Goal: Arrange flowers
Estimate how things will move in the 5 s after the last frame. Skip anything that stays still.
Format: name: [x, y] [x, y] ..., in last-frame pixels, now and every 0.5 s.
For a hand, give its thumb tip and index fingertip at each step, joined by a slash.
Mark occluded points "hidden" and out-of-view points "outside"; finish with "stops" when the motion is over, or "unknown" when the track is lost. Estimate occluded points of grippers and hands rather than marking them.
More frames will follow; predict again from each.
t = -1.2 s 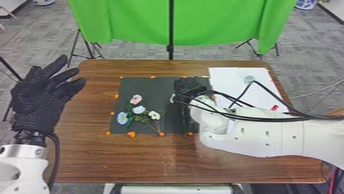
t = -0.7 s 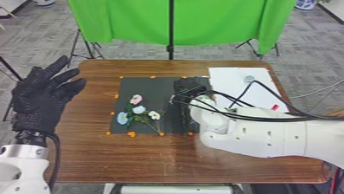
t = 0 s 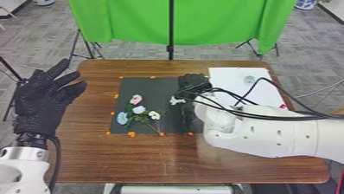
blue carnation: [253, 88] hidden hidden hidden hidden hidden hidden hidden [194, 99] [195, 105] [195, 108]
left hand: [85, 84]/[78, 73] [87, 83]/[81, 72] [88, 82]/[82, 71] [88, 81]/[82, 70] [87, 81]/[81, 70] [87, 82]/[81, 71] [88, 82]/[81, 72] [89, 82]/[83, 71] [91, 82]/[84, 71] stops
right hand: [184, 98]/[180, 91] [217, 86]/[211, 83] [240, 80]/[234, 80] [248, 84]/[244, 84] [253, 87]/[248, 87] [253, 90]/[249, 89] [242, 92]/[237, 89] [212, 93]/[208, 89] [196, 96]/[191, 91] [198, 101]/[193, 97] [198, 104]/[193, 100]

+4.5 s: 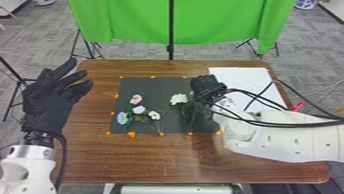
left hand: [92, 82]/[85, 72] [92, 83]/[86, 73] [92, 83]/[86, 74] [92, 85]/[85, 75] [88, 89]/[82, 80] [83, 95]/[76, 86] [85, 97]/[79, 88] [84, 99]/[77, 90] [81, 98]/[74, 89] stops
right hand: [198, 101]/[193, 97] [198, 104]/[193, 100] [198, 106]/[193, 102] [197, 106]/[192, 100] [199, 99]/[195, 91] [208, 85]/[209, 76] [233, 87]/[234, 77] [234, 88]/[235, 77] [230, 91]/[231, 80] stops

